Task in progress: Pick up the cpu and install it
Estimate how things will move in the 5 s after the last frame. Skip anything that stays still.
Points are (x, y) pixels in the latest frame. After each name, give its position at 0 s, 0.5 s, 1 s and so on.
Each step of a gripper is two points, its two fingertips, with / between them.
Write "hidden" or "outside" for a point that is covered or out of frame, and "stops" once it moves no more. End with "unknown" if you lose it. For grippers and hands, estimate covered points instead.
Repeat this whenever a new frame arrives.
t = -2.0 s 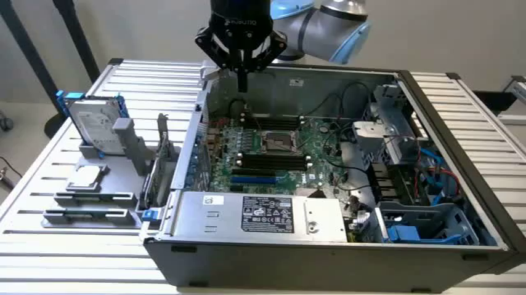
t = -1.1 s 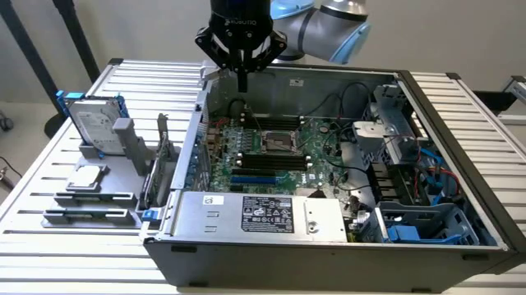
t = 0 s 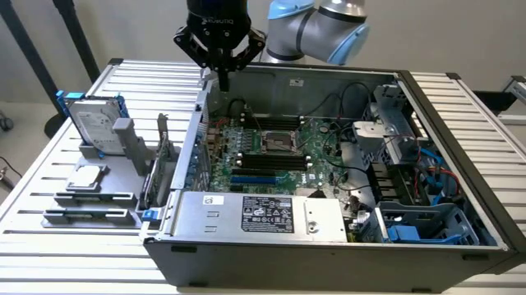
gripper: (226, 89)/(225, 89) (212, 88)/(212, 88) (198, 88)/(198, 88) (184, 88)/(184, 88) (171, 88)/(170, 88) (157, 88)/(157, 88) (144, 89)/(143, 89) (133, 91)/(133, 91) (125, 93)/(124, 93) (112, 94)/(112, 94) (100, 95)/(99, 95)

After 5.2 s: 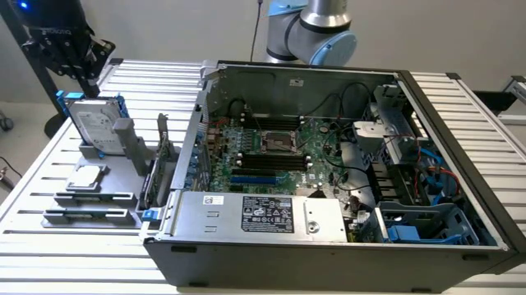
gripper: (95, 96)/(95, 96) (84, 97)/(84, 97) (74, 98)/(74, 98) (64, 99)/(64, 99) (61, 99)/(60, 99) (61, 99)/(60, 99) (61, 99)/(60, 99) (61, 99)/(60, 99) (67, 100)/(54, 99) (74, 101)/(47, 100) (78, 106)/(46, 105)

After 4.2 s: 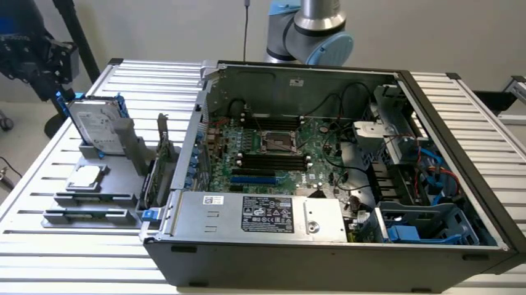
gripper: (69, 100)/(51, 99) (75, 103)/(47, 102) (78, 109)/(46, 107) (78, 115)/(46, 114) (78, 123)/(46, 122) (78, 129)/(46, 129) (79, 135)/(47, 135) (82, 139)/(50, 139) (86, 143)/(55, 143) (89, 146)/(58, 146) (91, 150)/(61, 150)

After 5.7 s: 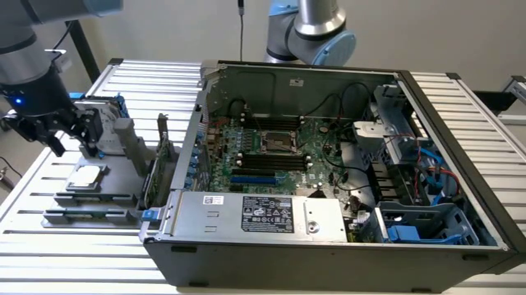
gripper: (94, 154)/(63, 154) (95, 157)/(65, 157) (95, 160)/(66, 160) (96, 164)/(67, 164) (95, 169)/(65, 169) (96, 173)/(67, 173) (97, 174)/(68, 174) stops

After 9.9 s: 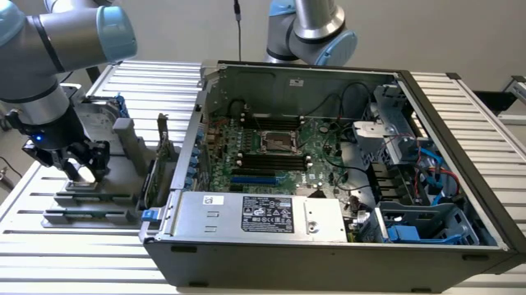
silver square CPU: (86, 176) (85, 174) (82, 170) (79, 165) (73, 157) (67, 149) (65, 141) (67, 132) (71, 123) (77, 112) (81, 106)
gripper: (99, 178)/(76, 177) (98, 176)/(75, 176) (96, 173)/(73, 172) (92, 167)/(68, 166) (87, 160)/(62, 159) (82, 152)/(56, 151) (80, 144)/(53, 142) (84, 135)/(56, 133) (88, 126)/(59, 124) (94, 115)/(64, 113) (103, 105)/(71, 103)

